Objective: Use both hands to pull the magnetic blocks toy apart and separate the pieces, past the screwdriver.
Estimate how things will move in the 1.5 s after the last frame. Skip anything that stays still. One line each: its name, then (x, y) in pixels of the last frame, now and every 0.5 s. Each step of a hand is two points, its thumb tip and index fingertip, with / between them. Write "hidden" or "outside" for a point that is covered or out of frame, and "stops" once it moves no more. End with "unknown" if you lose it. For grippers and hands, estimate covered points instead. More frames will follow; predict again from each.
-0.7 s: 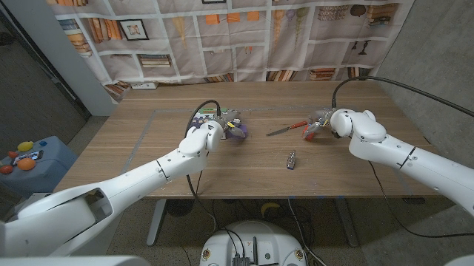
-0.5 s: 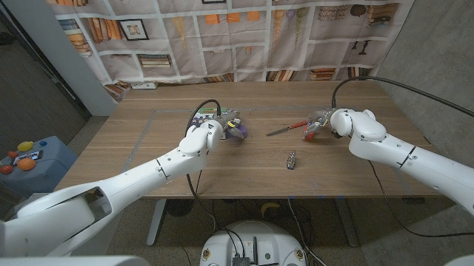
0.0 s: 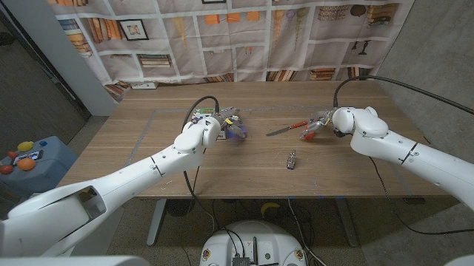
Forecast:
left robot hand: (245, 136)/(241, 120) (246, 134)/(242, 116) (246, 126)/(240, 111) (243, 118)/(235, 105)
right robot hand: (300, 138)/(307, 123) (298, 134)/(308, 120) (295, 126)/(307, 114) (293, 116)/(304, 107)

